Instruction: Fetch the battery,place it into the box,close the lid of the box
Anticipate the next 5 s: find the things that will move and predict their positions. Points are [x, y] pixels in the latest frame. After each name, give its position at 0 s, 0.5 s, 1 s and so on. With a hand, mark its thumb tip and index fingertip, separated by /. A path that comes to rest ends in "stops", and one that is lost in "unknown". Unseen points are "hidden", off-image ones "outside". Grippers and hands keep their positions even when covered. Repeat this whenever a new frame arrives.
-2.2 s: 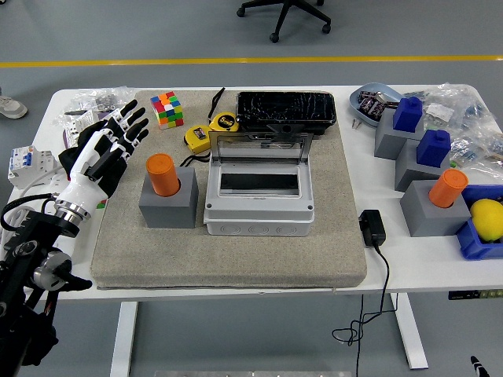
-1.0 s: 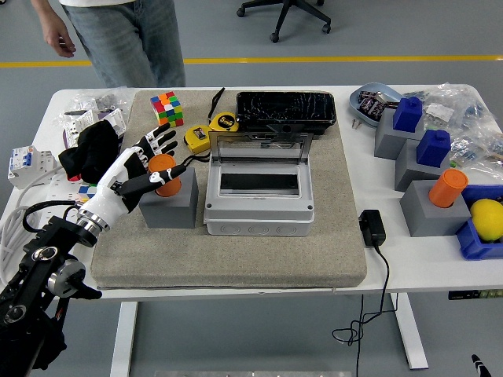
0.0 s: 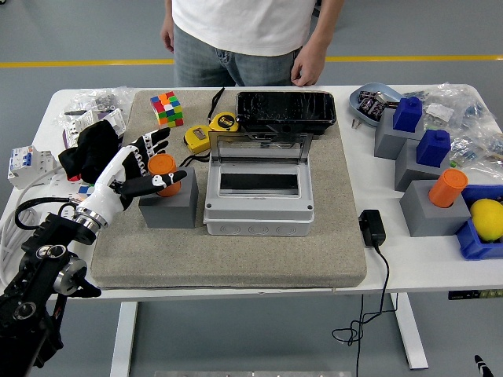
orange cylindrical battery: [164, 175] [164, 175] [164, 175] [164, 175] [163, 175] [159, 175] [152, 173] [147, 167] [140, 151] [157, 141] [208, 156]
left robot hand: [187, 173]/[169, 130] [191, 172]/[176, 131] [195, 173]/[182, 136] [198, 174]/[186, 143] [200, 175]/[184, 155] [197, 173]/[174, 161] [191, 168]/[167, 158] [189, 161]/[163, 151] [187, 149]/[161, 135] [205, 152]/[181, 130] [255, 180]/[233, 143]
human hand on the left: [174, 46]/[171, 51] [196, 51]/[193, 57] [198, 54]/[196, 60] [198, 54]/[196, 59] [197, 55]/[195, 60] [196, 55]/[194, 60] [195, 55]/[194, 60] [196, 55]/[194, 60] [196, 55]/[194, 60] [196, 53]/[194, 59] [199, 48]/[196, 54]
human hand on the right: [293, 79]/[297, 85] [326, 80]/[331, 85] [321, 81]/[328, 86] [321, 81]/[328, 86] [321, 81]/[327, 86] [320, 81]/[326, 86] [319, 81]/[326, 86] [320, 81]/[326, 86] [320, 81]/[326, 86] [298, 82]/[301, 91] [261, 112]/[258, 132]

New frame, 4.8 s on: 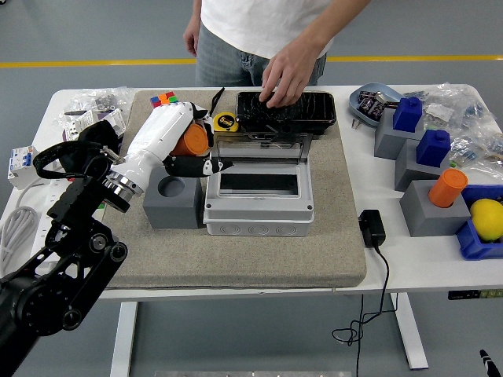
orange cylindrical battery: [187, 144] [228, 169] [250, 184] [265, 186] [254, 173] [249, 165] [251, 158] [249, 167] [249, 165] [251, 172] [273, 186]
left robot hand: [233, 163]/[211, 132] [277, 194]/[255, 155] [303, 208]/[281, 169] [319, 208]/[296, 171] [307, 195]/[285, 158] [301, 186]/[279, 150] [304, 179]/[281, 142] [301, 188]/[279, 152] [302, 186]/[280, 150] [302, 193]/[283, 155] [312, 198]/[307, 160]
human hand on the right: [263, 85]/[261, 100] [260, 126]/[256, 148] stops

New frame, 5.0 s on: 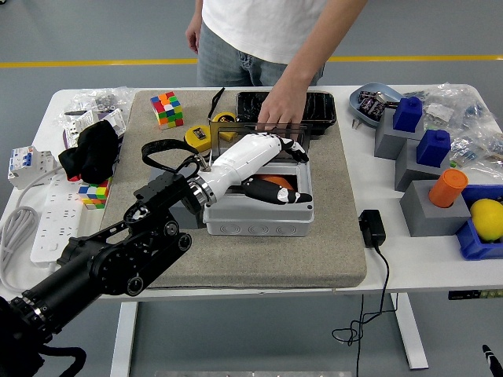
transparent box lid: [260, 142] [260, 142] [260, 142] [260, 142] [260, 142] [260, 142] [260, 142] [260, 145] [261, 154] [260, 168] [259, 177]
left robot hand: [312, 198]/[307, 160] [318, 197]/[299, 167] [288, 96]/[286, 91] [237, 42]/[240, 31] [255, 100]/[238, 76] [264, 128]/[238, 100] [270, 134]/[244, 107] [278, 149]/[255, 123] [301, 167]/[280, 140] [308, 190]/[288, 165] [279, 171]/[264, 147]

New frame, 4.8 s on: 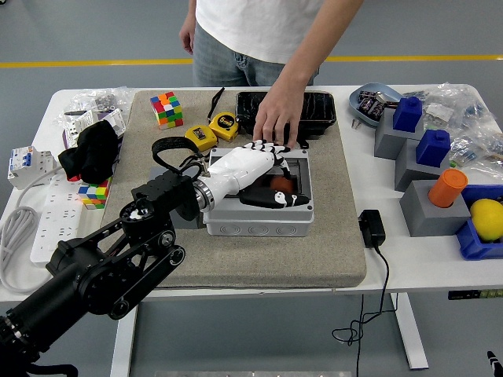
left robot hand: [310, 200]/[289, 176] [233, 126]/[226, 105] [147, 79]/[158, 68] [61, 71]/[92, 71] [10, 60]/[48, 59] [0, 63]/[33, 60] [2, 64]/[35, 60] [5, 60]/[37, 58] [11, 60]/[39, 57] [5, 60]/[33, 57] [1, 60]/[28, 56]
human hand on the left: [193, 49]/[191, 54] outside outside [56, 19]/[50, 26] [9, 30]/[3, 35] outside outside outside outside outside outside
human hand on the right: [259, 123]/[256, 145] [251, 121]/[257, 148] [235, 104]/[250, 126] [141, 63]/[152, 73] [2, 67]/[9, 80] outside outside outside outside outside outside

